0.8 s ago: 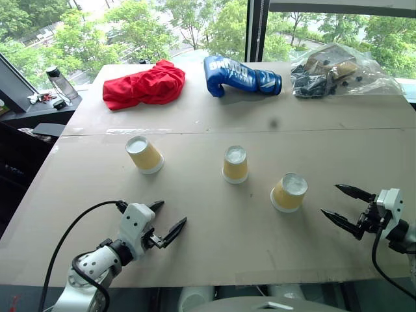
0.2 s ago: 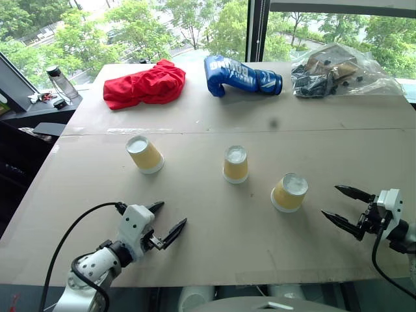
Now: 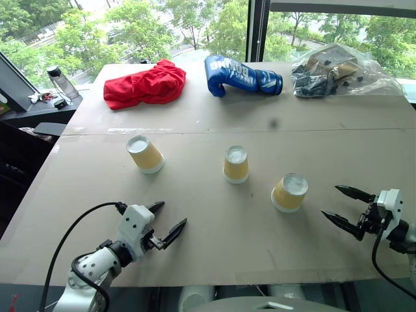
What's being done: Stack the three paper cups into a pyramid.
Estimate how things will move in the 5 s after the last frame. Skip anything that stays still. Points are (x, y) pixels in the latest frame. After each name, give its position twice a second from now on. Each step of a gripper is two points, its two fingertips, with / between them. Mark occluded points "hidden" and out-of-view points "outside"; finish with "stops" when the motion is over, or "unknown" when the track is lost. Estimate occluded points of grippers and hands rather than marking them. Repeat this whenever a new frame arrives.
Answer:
yellow paper cup: (289, 193) (289, 193) (289, 193) (289, 193) (290, 174) (286, 156) (280, 155) (278, 156) (278, 156) (280, 156) (282, 156)
yellow paper cup: (236, 164) (236, 164) (236, 164) (236, 164) (235, 163) (235, 162) (235, 162) (235, 162) (235, 162) (238, 159) (245, 152)
left gripper: (164, 201)/(187, 218) (170, 200)/(190, 218) (191, 181)/(205, 211) (202, 171)/(213, 207) (210, 163)/(222, 199) (213, 156)/(225, 190) (211, 156)/(223, 189) (209, 156)/(224, 183) (207, 153)/(226, 172) (227, 145)/(240, 161) (239, 140)/(249, 152)
right gripper: (335, 187)/(321, 210) (320, 188)/(310, 216) (305, 178)/(293, 206) (299, 177)/(286, 200) (299, 161)/(286, 176) (294, 144)/(280, 156) (287, 142)/(270, 158) (299, 146)/(282, 169) (322, 150)/(310, 180) (327, 165)/(315, 198) (330, 166)/(316, 199)

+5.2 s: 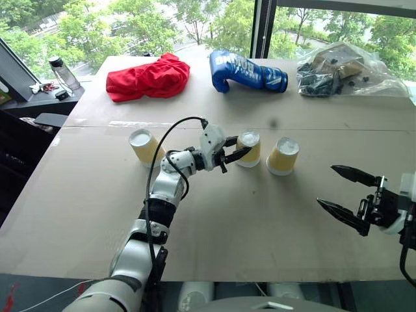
yellow paper cup: (148, 148) (148, 148) (146, 149) (148, 148) (148, 148) (148, 148) (146, 146) (157, 138) (218, 130) (280, 122) (274, 126)
left gripper: (242, 138)/(252, 148) (251, 138)/(259, 148) (240, 136)/(255, 160) (155, 115)/(188, 126) (122, 135)/(157, 136) (125, 137)/(157, 139) (134, 142)/(159, 144) (146, 134)/(171, 138) (212, 124)/(231, 134) (278, 113)/(290, 130) (272, 116)/(284, 135)
right gripper: (331, 166)/(317, 199) (332, 162)/(317, 194) (329, 158)/(314, 190) (314, 146)/(303, 179) (304, 143)/(296, 178) (304, 146)/(296, 179) (304, 145)/(296, 179) (308, 145)/(298, 178) (326, 144)/(312, 173) (344, 143)/(325, 169) (348, 144)/(328, 170)

